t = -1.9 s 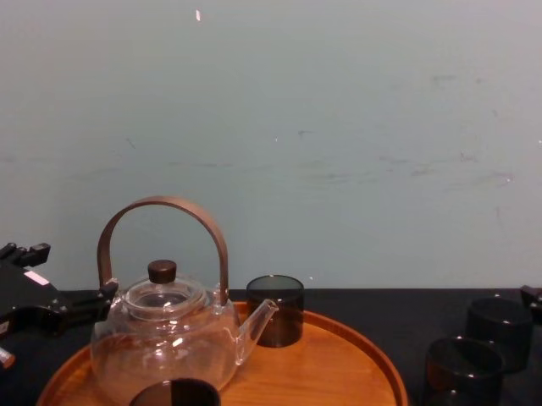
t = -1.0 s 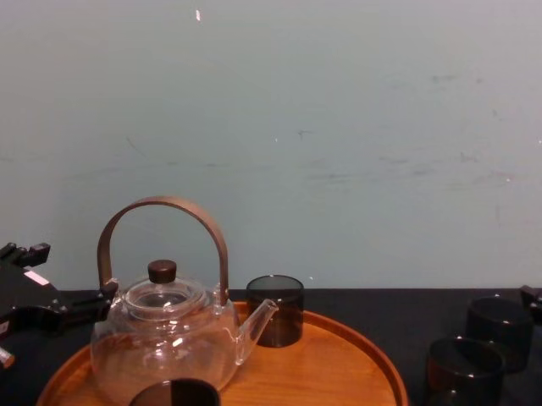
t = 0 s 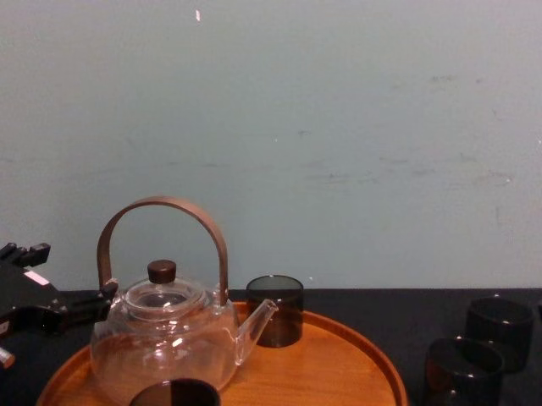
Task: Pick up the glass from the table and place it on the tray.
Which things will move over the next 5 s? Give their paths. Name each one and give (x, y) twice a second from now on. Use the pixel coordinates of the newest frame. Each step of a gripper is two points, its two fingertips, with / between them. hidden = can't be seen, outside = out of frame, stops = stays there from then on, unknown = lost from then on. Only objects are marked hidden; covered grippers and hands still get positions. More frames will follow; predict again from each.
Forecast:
smoky glass cup: (463, 376) (463, 376) (463, 376) (463, 376) (463, 376) (463, 376) (456, 376) (455, 376) (451, 376) (449, 364) (446, 352)
right gripper: (540, 311)/(540, 283) (519, 338)/(540, 304) (496, 360)/(540, 322) (472, 375)/(538, 334) (459, 385)/(528, 346) (456, 387)/(513, 349) (434, 384)/(488, 347) (427, 383)/(481, 348) (429, 381)/(478, 348) (427, 365)/(477, 331) (425, 349)/(475, 315)

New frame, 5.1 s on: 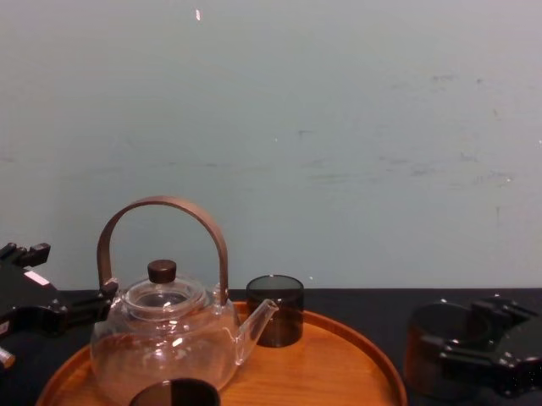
smoky glass cup: (445, 350) (383, 338) (335, 348) (304, 372) (292, 387) (284, 394) (279, 398) (276, 402) stops
right gripper: (424, 346)/(474, 311) (359, 333)/(412, 293) (311, 347)/(365, 303) (277, 380)/(334, 329) (264, 401)/(321, 348) (256, 404)/(312, 359) (251, 404)/(308, 370) (250, 404)/(307, 379) (265, 404)/(324, 378) (280, 404)/(341, 378) (310, 404)/(371, 384)

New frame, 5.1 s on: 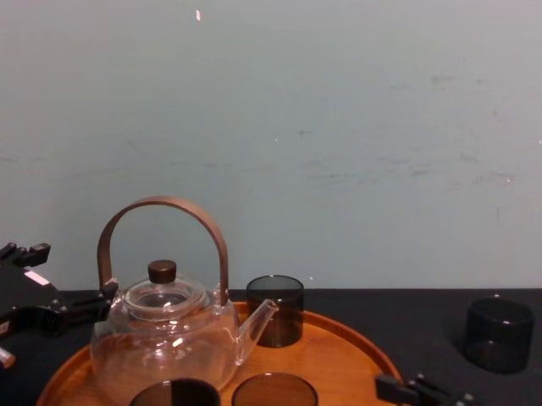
right gripper: (318, 404)/(379, 387) (395, 404)/(451, 359) (473, 367)/(532, 328) (517, 359)/(540, 323) outside outside (499, 331)/(540, 306) (492, 327)/(540, 305) (479, 322)/(534, 307) (469, 318)/(522, 304) (466, 318)/(518, 304)

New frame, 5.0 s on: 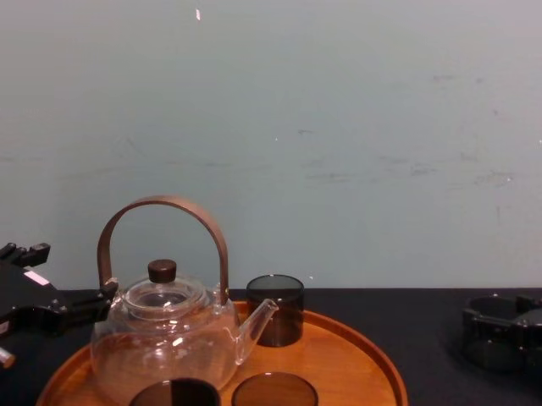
smoky glass cup: (496, 334) (496, 334) (495, 334) (495, 334) (495, 331) (487, 314) (460, 295) (417, 296) (385, 312) (354, 328) (341, 336)
right gripper: (466, 318)/(518, 304) (467, 318)/(518, 304) (467, 317)/(517, 304) (467, 317)/(517, 304) (467, 314)/(517, 300) (459, 297)/(510, 282) (432, 280)/(484, 261) (389, 282)/(441, 259) (356, 298)/(407, 275) (323, 314)/(374, 290) (311, 323)/(361, 299)

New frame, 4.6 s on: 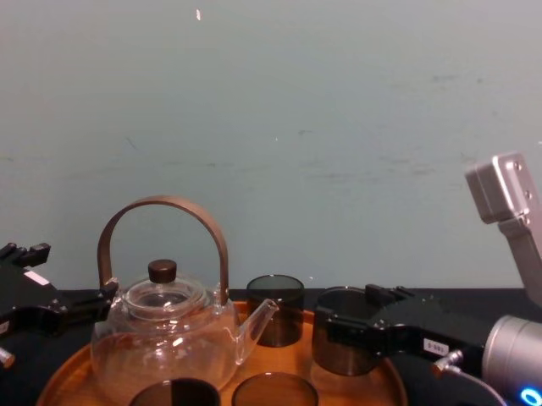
smoky glass cup: (347, 331) (339, 338) (335, 343) (333, 347) (333, 348) (332, 355) stops
right gripper: (317, 317)/(368, 293) (310, 324)/(360, 301) (305, 329)/(355, 305) (303, 333)/(353, 309) (302, 334)/(353, 310) (301, 335)/(356, 310) (304, 335)/(360, 310) (310, 331)/(365, 307) (329, 316)/(384, 289) (388, 294)/(444, 268) (471, 280)/(519, 258)

